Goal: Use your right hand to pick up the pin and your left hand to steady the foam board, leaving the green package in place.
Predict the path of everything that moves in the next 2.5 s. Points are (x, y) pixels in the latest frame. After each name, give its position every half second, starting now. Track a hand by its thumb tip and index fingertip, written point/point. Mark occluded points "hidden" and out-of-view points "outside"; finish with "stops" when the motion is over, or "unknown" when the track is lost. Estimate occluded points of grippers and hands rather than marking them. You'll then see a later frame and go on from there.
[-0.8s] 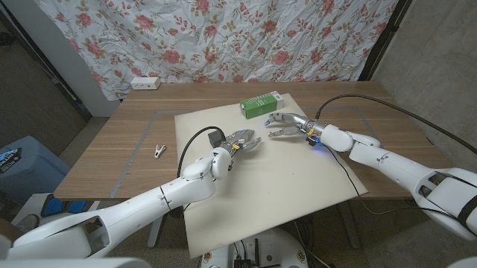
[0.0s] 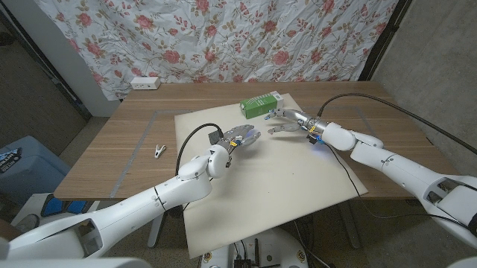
left robot hand: (260, 133)/(254, 127) (256, 127)/(250, 121) (250, 119)/(245, 113) (240, 112)/(235, 107) (228, 107)/(222, 103) (221, 106)/(217, 101)
right robot hand: (268, 131)/(265, 118) (269, 125)/(267, 113) (270, 119)/(270, 107) (272, 113)/(273, 101) (274, 107)/(275, 96) (275, 103)/(275, 95)

